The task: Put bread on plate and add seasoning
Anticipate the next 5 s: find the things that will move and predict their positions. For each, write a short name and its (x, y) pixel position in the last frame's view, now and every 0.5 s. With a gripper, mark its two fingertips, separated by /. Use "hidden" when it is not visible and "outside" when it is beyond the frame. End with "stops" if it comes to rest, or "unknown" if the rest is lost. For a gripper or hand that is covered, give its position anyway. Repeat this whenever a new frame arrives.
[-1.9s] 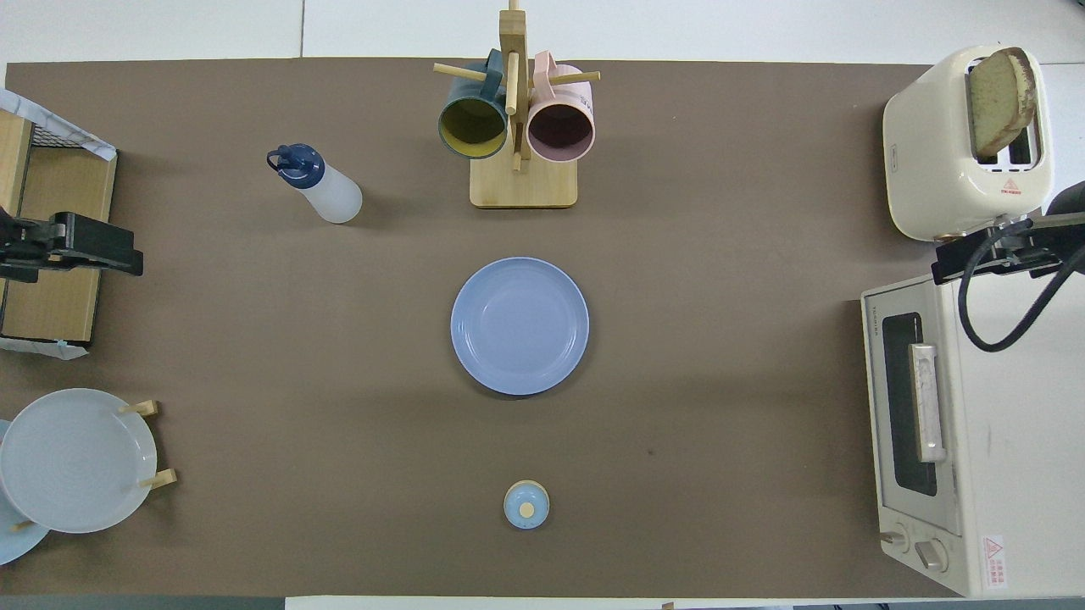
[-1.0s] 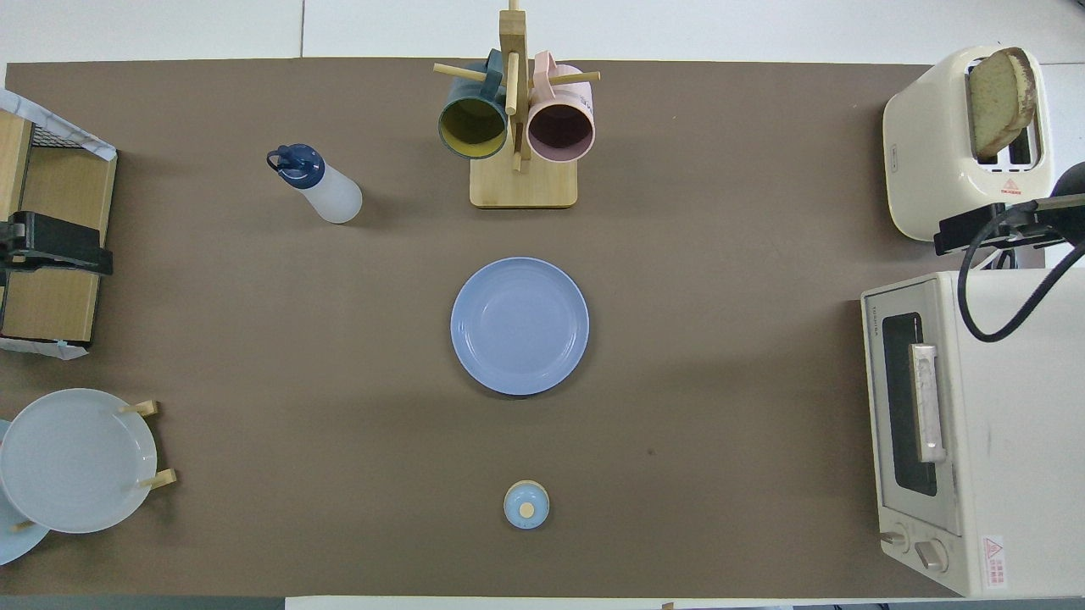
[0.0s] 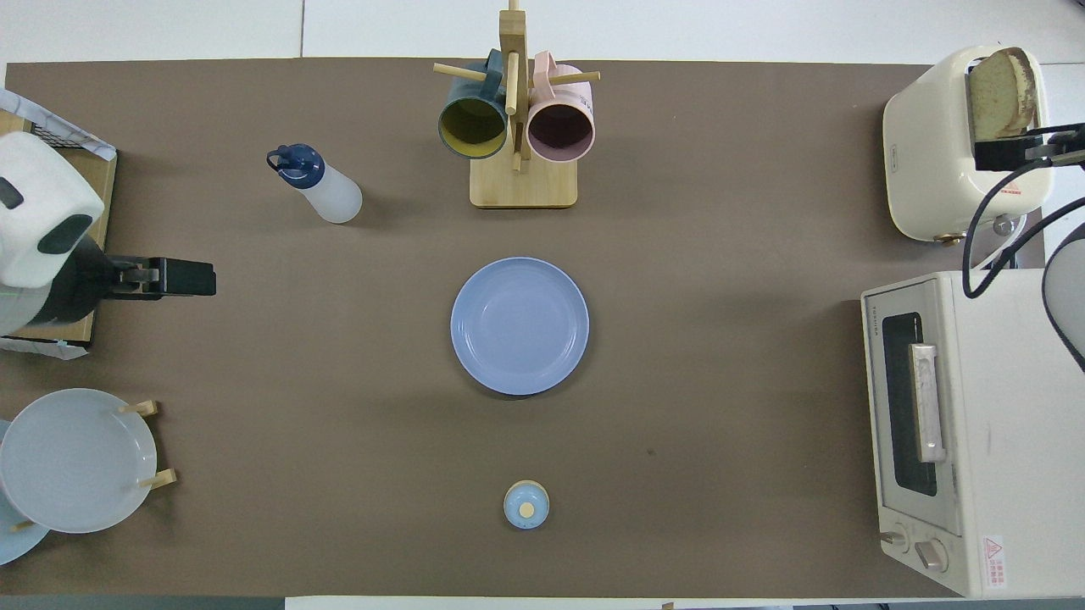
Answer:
slice of bread: (1002, 105) (1002, 105) (1002, 105) (1002, 105) (1002, 105) (1003, 104) (1010, 99) (1023, 114) (987, 161) (778, 224) (605, 276)
robot's left gripper: (206, 281)/(115, 283) (286, 295)/(206, 299) (329, 298)/(256, 299) (352, 283)/(285, 282) (369, 274)/(308, 273) (372, 263)/(312, 263) (362, 242)/(302, 242) (348, 215)/(288, 216) (343, 198)/(281, 198) (356, 194)/(295, 196) (346, 181)/(286, 187)
robot's right gripper: (1078, 126)/(982, 142) (1052, 100)/(969, 111) (1062, 107)/(981, 116) (1073, 113)/(1009, 120) (1067, 107)/(1008, 115) (1064, 96)/(1009, 106) (1043, 92)/(1034, 94) outside (1045, 142)/(1037, 145) (803, 209)/(795, 210) (621, 266)/(615, 266)

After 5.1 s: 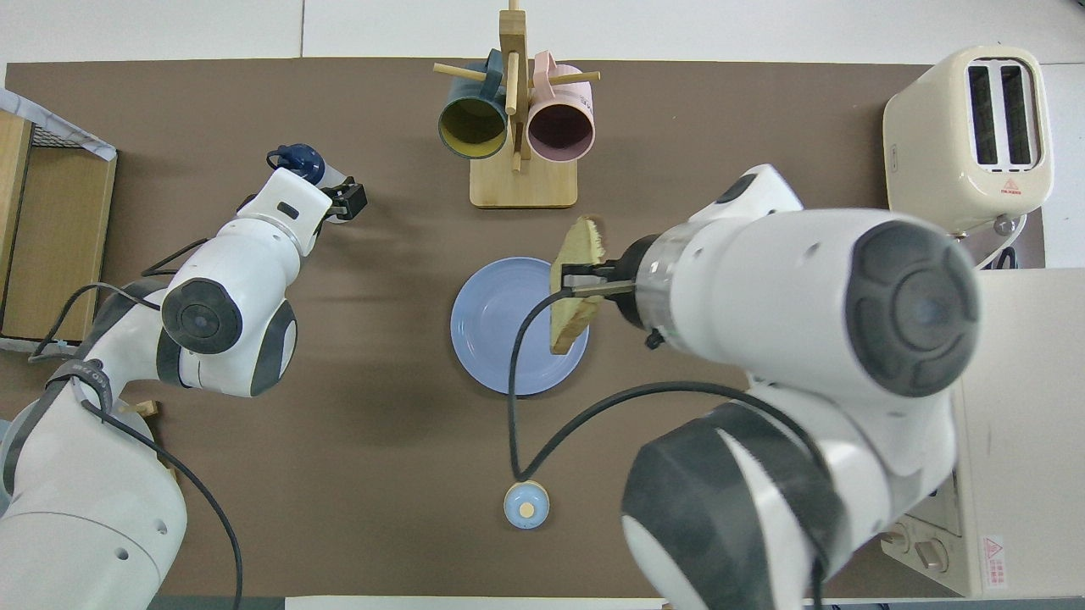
slice of bread: (576, 285) (513, 299) (505, 306) (505, 320) (520, 317) (542, 308) (547, 310) (549, 310) (543, 312) (541, 315) (543, 321)
squeeze bottle with blue cap: (320, 185) (319, 182) (319, 178) (319, 178) (317, 173) (305, 164) (284, 137) (265, 136) (234, 170) (206, 241) (178, 323)
robot's left gripper: (347, 179)/(287, 186) (349, 167)/(291, 178) (342, 160)/(283, 172) (346, 160)/(289, 170) (334, 158)/(300, 164) (316, 149)/(291, 154) (296, 122)/(270, 126) (280, 119)/(251, 121) (254, 163)/(223, 158) (233, 240)/(204, 227) (202, 327)/(176, 308)
robot's right gripper: (582, 280)/(576, 280) (519, 292)/(514, 292) (520, 298)/(515, 298) (521, 326)/(516, 326) (548, 320)/(543, 321) (576, 308)/(572, 308) (582, 311)/(577, 311) (584, 313)/(579, 313) (576, 317)/(572, 316) (568, 325)/(563, 324) (575, 331)/(571, 331)

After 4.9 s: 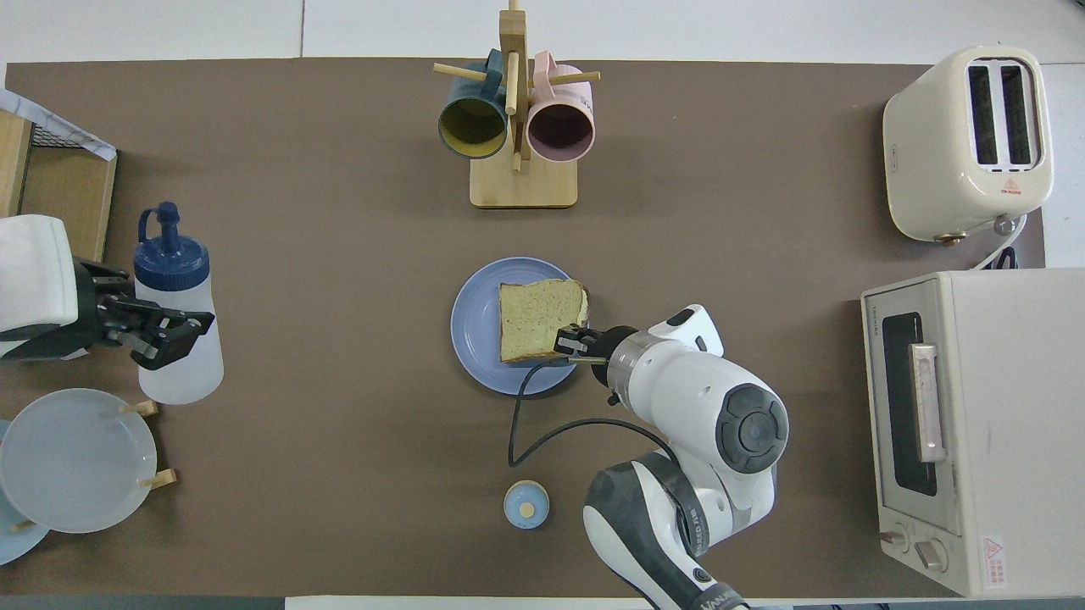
squeeze bottle with blue cap: (176, 317) (190, 371) (215, 413) (227, 440) (240, 448) (252, 432) stops
robot's left gripper: (203, 318)/(177, 300) (209, 380)/(188, 353) (229, 433)/(218, 399) (224, 478)/(221, 442) (238, 481)/(236, 444) (256, 454)/(252, 416) (256, 453)/(252, 415) (257, 452)/(252, 415) (258, 453)/(253, 416) stops
robot's right gripper: (575, 331)/(571, 330) (577, 334)/(573, 333) (595, 333)/(552, 326) (586, 319)/(525, 309) (587, 287)/(517, 257) (473, 370)/(397, 335) (399, 433)/(326, 407) (374, 410)/(306, 386) (367, 392)/(307, 372) (360, 397)/(303, 380) (354, 397)/(307, 382)

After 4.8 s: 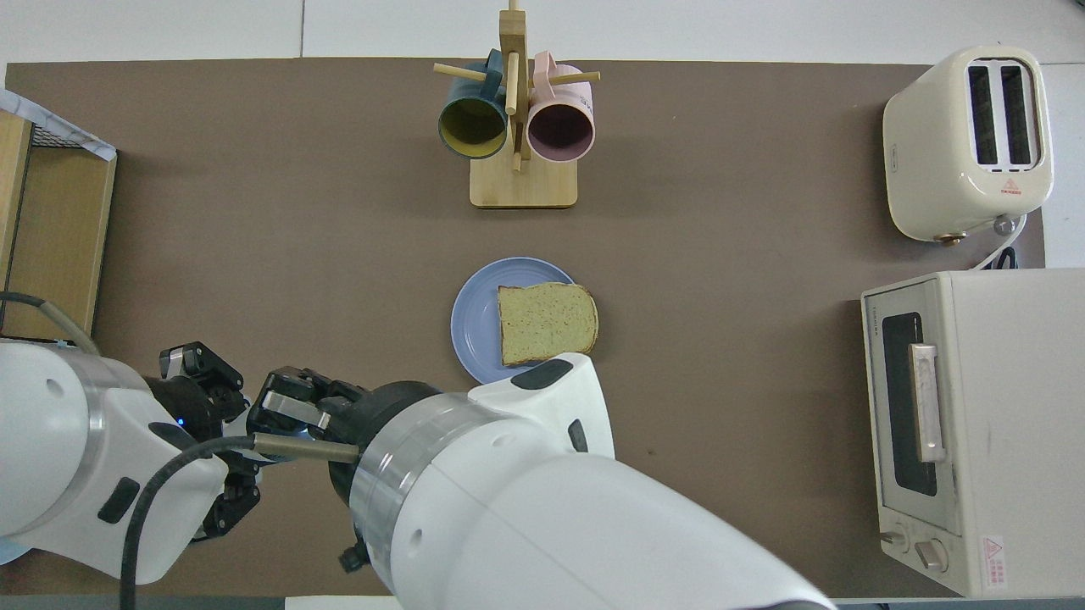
squeeze bottle with blue cap: (251, 430) (251, 430) (252, 430) (258, 429) (266, 426) (270, 425) (274, 425) (275, 425) (270, 423) (263, 412) (289, 387)
robot's left gripper: (265, 456)/(259, 419) (266, 456)/(259, 419) (266, 457)/(260, 420) (267, 454)/(260, 417) (270, 453)/(263, 416) (271, 452)/(263, 416) (271, 450)/(264, 414) (273, 451)/(265, 414) (272, 451)/(264, 414) (250, 438)/(240, 402) (289, 410)/(278, 377)
robot's right gripper: (354, 397)/(306, 382) (351, 396)/(309, 383) (339, 388)/(327, 384) (339, 379)/(333, 376) (345, 373)/(339, 372) (356, 368)/(350, 367) (369, 348)/(364, 345) (384, 340)/(371, 335) (569, 307)/(483, 295) (855, 271)/(762, 273) (967, 276)/(871, 271)

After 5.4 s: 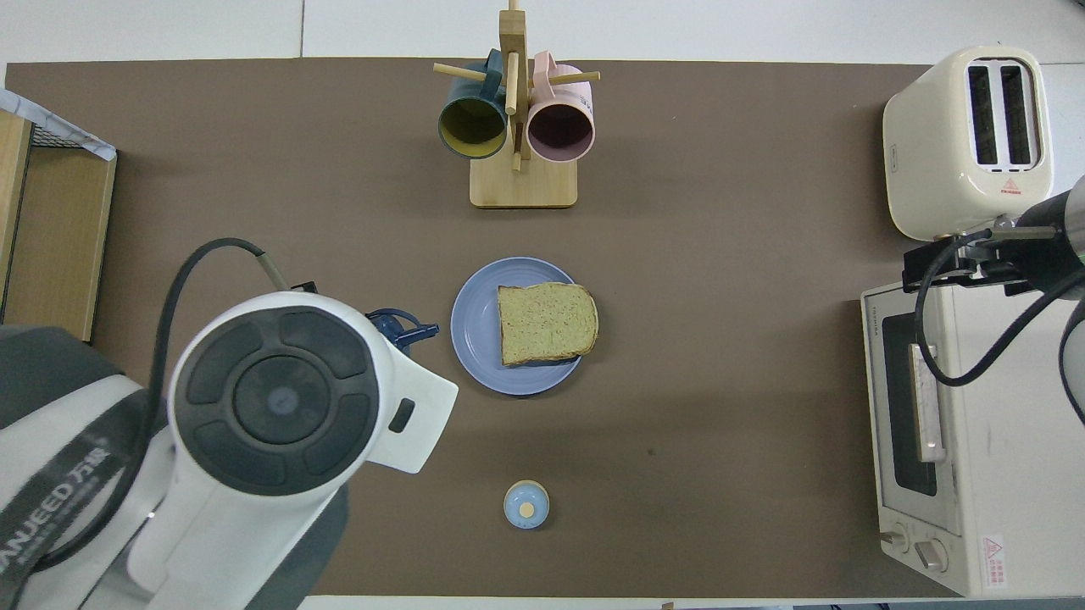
squeeze bottle with blue cap: (336, 359) (397, 356) (417, 359) (444, 364) (415, 336) (365, 295) (379, 299) (426, 336) (395, 311) (372, 285) (405, 307)
robot's left gripper: (333, 373)/(323, 344) (390, 364)/(384, 337) (424, 368)/(421, 343) (439, 374)/(439, 351) (413, 353)/(413, 329) (333, 283)/(331, 260) (365, 297)/(365, 274) (436, 355)/(440, 332) (393, 323)/(394, 300) (334, 271)/(331, 247) (409, 322)/(410, 299)

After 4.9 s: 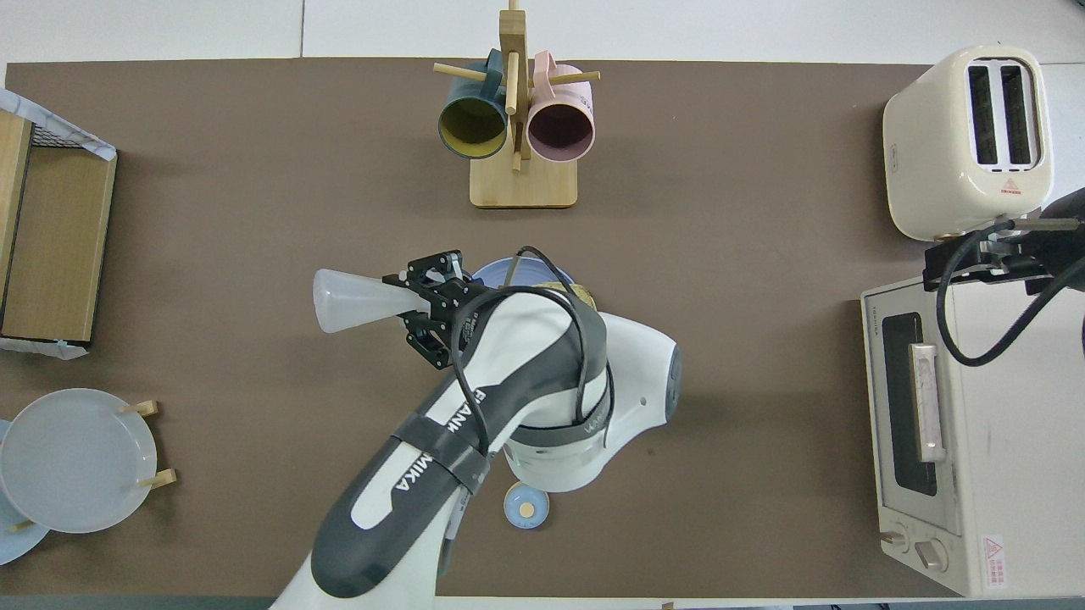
squeeze bottle with blue cap: (395, 297) (435, 340) (377, 296) (336, 271) hidden hidden (190, 161) (218, 139) (247, 142) (278, 174) (290, 186)
robot's left gripper: (383, 299)/(383, 276) (436, 352)/(439, 329) (371, 303)/(370, 280) (322, 263)/(315, 241) (241, 211)/(224, 189) (204, 190)/(176, 175) (214, 138)/(182, 134) (243, 96)/(215, 99) (250, 127)/(225, 131) (286, 160)/(264, 162) (298, 173)/(276, 173)

